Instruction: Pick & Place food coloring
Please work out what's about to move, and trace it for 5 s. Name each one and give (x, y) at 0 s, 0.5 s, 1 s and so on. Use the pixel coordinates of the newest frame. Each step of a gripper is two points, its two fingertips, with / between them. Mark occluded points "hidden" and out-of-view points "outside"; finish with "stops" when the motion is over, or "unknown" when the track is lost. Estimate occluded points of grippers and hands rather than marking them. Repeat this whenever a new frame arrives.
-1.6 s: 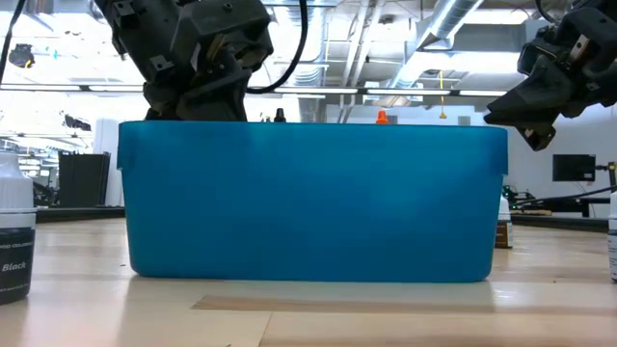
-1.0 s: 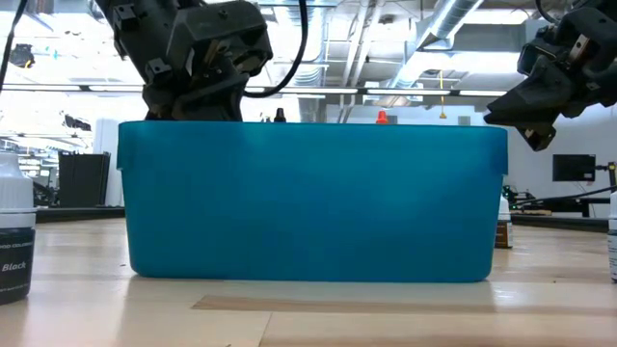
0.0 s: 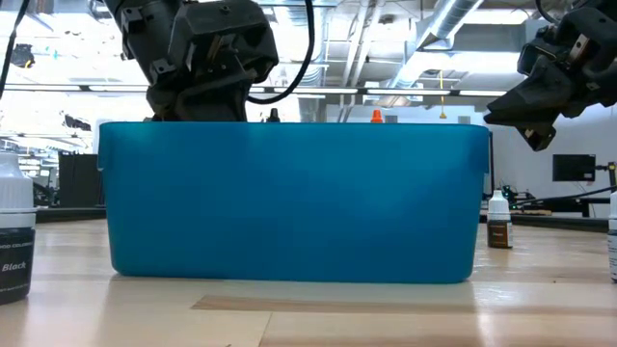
black food coloring bottle: (8, 233) (8, 233) (8, 233) (8, 233) (8, 233) (8, 233) (8, 233) (8, 233) (8, 233) (23, 235) (27, 235)
robot's left gripper: (243, 190)/(252, 184) (232, 187)/(241, 177) (214, 90)/(221, 67) outside outside outside outside outside outside outside (35, 230)/outside

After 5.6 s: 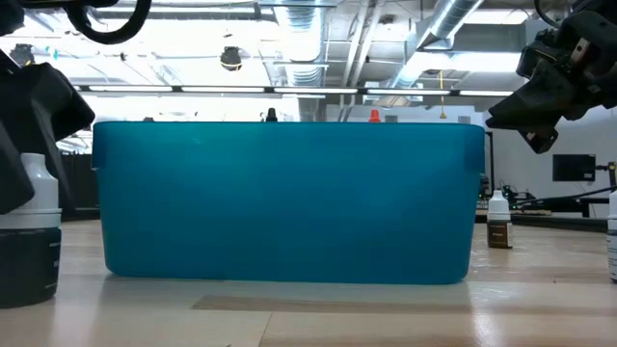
black food coloring bottle: (28, 235) (28, 235) (28, 235) (38, 234) (38, 187) (102, 11) (299, 54) (311, 129) (310, 164) hidden hidden
robot's left gripper: (57, 219)/(10, 208) (62, 217)/(19, 205) (62, 217)/(18, 205) (53, 217)/(34, 211) (15, 208)/outside outside (309, 48)/(312, 44) (319, 106)/(322, 104) (318, 152)/(323, 150) (310, 187)/(314, 188) (308, 190)/(312, 191)

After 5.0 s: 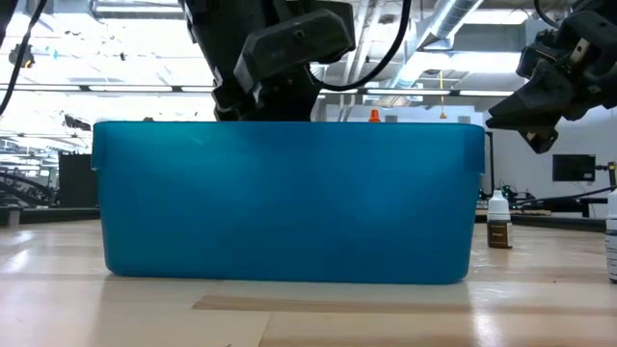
robot's left gripper: (308, 190)/(312, 191) (308, 191)/(312, 192) (305, 190)/(315, 193) (315, 177)/(326, 179) (297, 100)/(306, 97) (232, 35)/(236, 33) (221, 1)/outside (182, 12)/(189, 9) (171, 58)/(174, 50) (144, 94)/(147, 84) (131, 132)/(134, 123)
robot's right gripper: (489, 117)/(487, 125) (489, 117)/(487, 125) (489, 117)/(487, 125) (489, 117)/(487, 125) (498, 119)/(495, 128) (524, 121)/(519, 131) (520, 116)/(511, 133) (522, 106)/(510, 140) (525, 103)/(506, 134) (527, 132)/(504, 156) (529, 170)/(497, 184)

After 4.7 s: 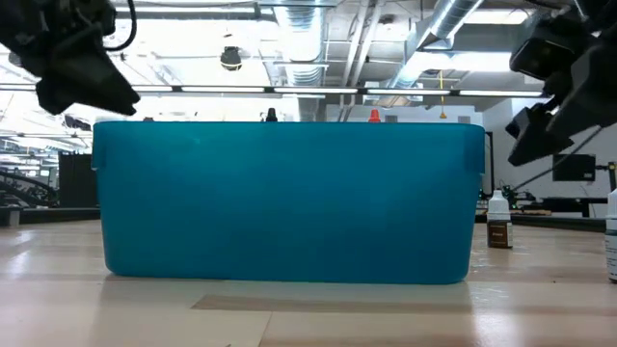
robot's left gripper: (137, 112)/(140, 102) (128, 138)/(131, 129) (128, 138)/(131, 129) (128, 138)/(131, 129) (128, 138)/(131, 129) (127, 139)/(129, 130) stops
robot's right gripper: (544, 139)/(511, 162) (508, 188)/(481, 198) (504, 223)/(484, 228) (497, 225)/(479, 230) (499, 220)/(488, 224) (506, 225)/(498, 227) (509, 223)/(499, 225) (513, 221)/(494, 226) (506, 216)/(488, 223) (496, 213)/(489, 217) (460, 126)/(455, 131)

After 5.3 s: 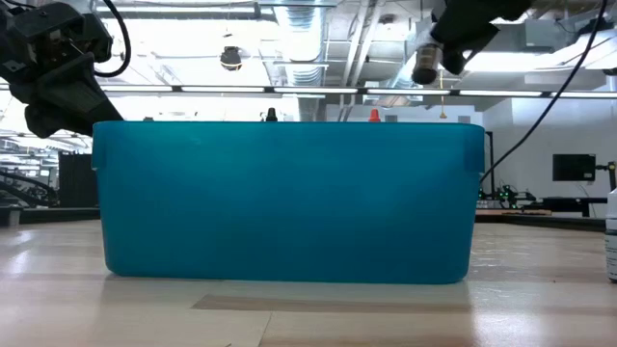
brown food coloring bottle: (429, 55) (401, 101) (380, 110) hidden hidden hidden hidden hidden hidden hidden hidden
robot's left gripper: (124, 141)/(127, 132) (125, 140)/(127, 131) (125, 140)/(128, 131) (127, 138)/(128, 128) (127, 136)/(128, 127) (126, 137)/(128, 127) (126, 137)/(127, 127) (127, 137)/(128, 128) (128, 129)/(127, 118) (164, 91)/(157, 75) (161, 52)/(150, 31)
robot's right gripper: (432, 49)/(427, 57) (400, 104)/(397, 110) (375, 110)/(373, 116) (361, 168)/(360, 171) (366, 181)/(365, 184) (367, 180)/(366, 185) (371, 164)/(369, 171) (440, 105)/(428, 115) (556, 45)/(537, 61) outside outside

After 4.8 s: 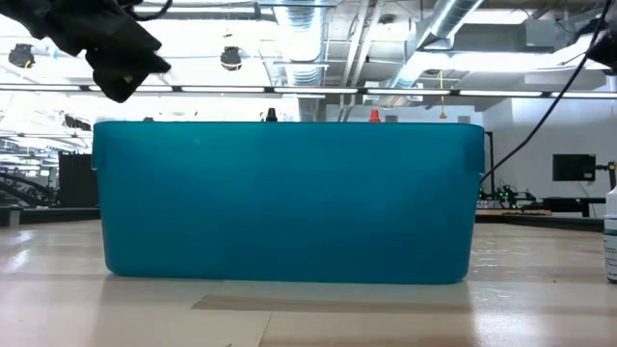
white-labeled food coloring bottle: (615, 238) (615, 238) (615, 238) (615, 238) (615, 238) (615, 238) (615, 238) (615, 238) (613, 236) (606, 221) (572, 103)
robot's left gripper: (171, 69)/(163, 51) (132, 50)/(117, 27) (130, 86)/(120, 66) (127, 87)/(118, 66) (127, 87)/(117, 66) (125, 91)/(116, 70) (125, 91)/(116, 70) (125, 92)/(116, 71) (124, 94)/(115, 73) (123, 99)/(114, 79) (122, 102)/(114, 81)
robot's right gripper: outside outside outside outside outside outside/(595, 197) outside/(574, 202) outside/(576, 228) outside/(565, 245) outside/(582, 246) (609, 155)/(588, 162)

